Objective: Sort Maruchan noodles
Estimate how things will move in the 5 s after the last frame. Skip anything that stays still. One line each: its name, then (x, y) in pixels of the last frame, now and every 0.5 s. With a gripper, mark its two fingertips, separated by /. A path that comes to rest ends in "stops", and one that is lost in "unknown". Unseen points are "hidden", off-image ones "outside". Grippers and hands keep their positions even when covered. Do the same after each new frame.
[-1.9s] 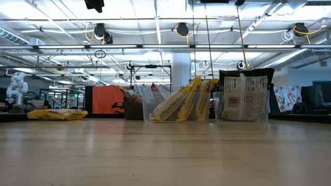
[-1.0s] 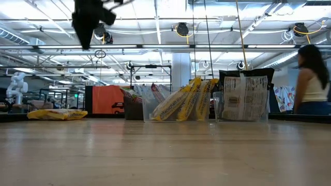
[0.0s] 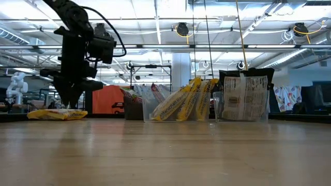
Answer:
yellow Maruchan noodle packet: (57, 114) (57, 114) (56, 113) (55, 112) (63, 112) (75, 110) (73, 102) (78, 92) (96, 72) (126, 49) (145, 34)
robot's left gripper: (66, 106)/(72, 108) (61, 109)/(68, 112) (56, 119)/(62, 121) (56, 123)/(57, 123) (66, 120)/(66, 120) (84, 105)/(84, 105) (77, 90)/(77, 90) (81, 70)/(81, 70) (98, 52)/(98, 52) (124, 27)/(124, 27) (146, 9)/(146, 9)
robot's right gripper: outside outside outside outside outside outside outside (191, 8)/(190, 7) (191, 8)/(190, 7) (193, 12)/(193, 11) (200, 10)/(200, 8)

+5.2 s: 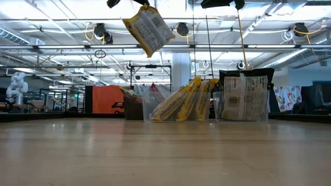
yellow Maruchan noodle packet: (148, 30) (164, 48) (161, 60) (158, 73) (155, 86) (165, 87) (163, 92) (162, 95) stops
robot's left gripper: (149, 7)/(149, 7) (164, 22)/(164, 22) (170, 32)/(170, 32) (159, 39)/(159, 39) (160, 59)/(160, 59) (178, 62)/(178, 62) (176, 65)/(176, 65) (178, 74)/(179, 73) (186, 68)/(187, 68) (180, 49)/(181, 49) (126, 9)/(127, 8)
robot's right gripper: (202, 7)/(201, 6) (203, 5)/(203, 4) (204, 5)/(203, 4) (205, 7)/(204, 5) (205, 8)/(205, 7) (206, 10)/(205, 8) (207, 11)/(206, 10) (207, 12)/(207, 10) (207, 11)/(206, 10) (207, 10)/(206, 9) outside

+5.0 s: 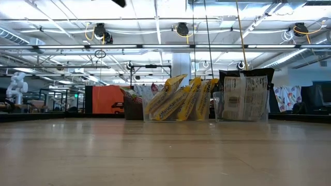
robot's left gripper: (126, 9)/(127, 8) outside outside outside outside outside outside outside outside outside outside

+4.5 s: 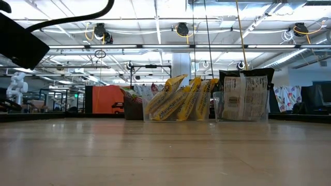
red, yellow and green noodle packet: hidden hidden hidden hidden hidden (41, 100) (93, 74) (141, 55) (156, 50) (159, 47) (161, 44)
robot's left gripper: outside outside outside outside (15, 105)/(15, 105) (73, 94)/(73, 94) (116, 52)/(116, 52) (150, 44)/(150, 44) (162, 37)/(162, 37) (166, 32)/(166, 32) (166, 31)/(166, 31)
robot's right gripper: outside outside outside outside outside outside outside outside outside (193, 9)/(193, 8) (181, 21)/(182, 21)

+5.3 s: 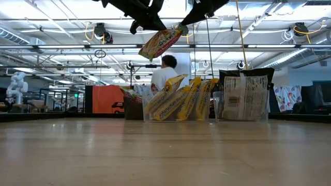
robot's right gripper: (182, 24)/(183, 24) (179, 31)/(180, 32) (177, 33)/(178, 33) (181, 32)/(181, 32) (183, 36)/(184, 36) (182, 39)/(183, 39) (179, 43)/(180, 43) (182, 47)/(182, 46) (182, 43)/(182, 42) (183, 33)/(184, 33) (179, 25)/(179, 25)

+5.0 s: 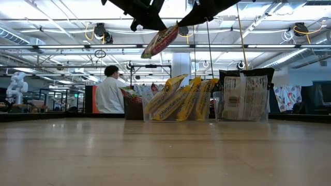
robot's left gripper: (167, 30)/(167, 30) (167, 30)/(167, 30) (167, 30)/(167, 30) (167, 29)/(167, 29) (168, 29)/(168, 29) (170, 25)/(170, 25) stops
robot's right gripper: (179, 25)/(179, 25) (179, 26)/(180, 27) (179, 25)/(180, 25) (179, 30)/(180, 29) (182, 32)/(183, 32) (182, 29)/(183, 28) (182, 31)/(183, 30) (178, 31)/(178, 31) (179, 35)/(180, 35) stops

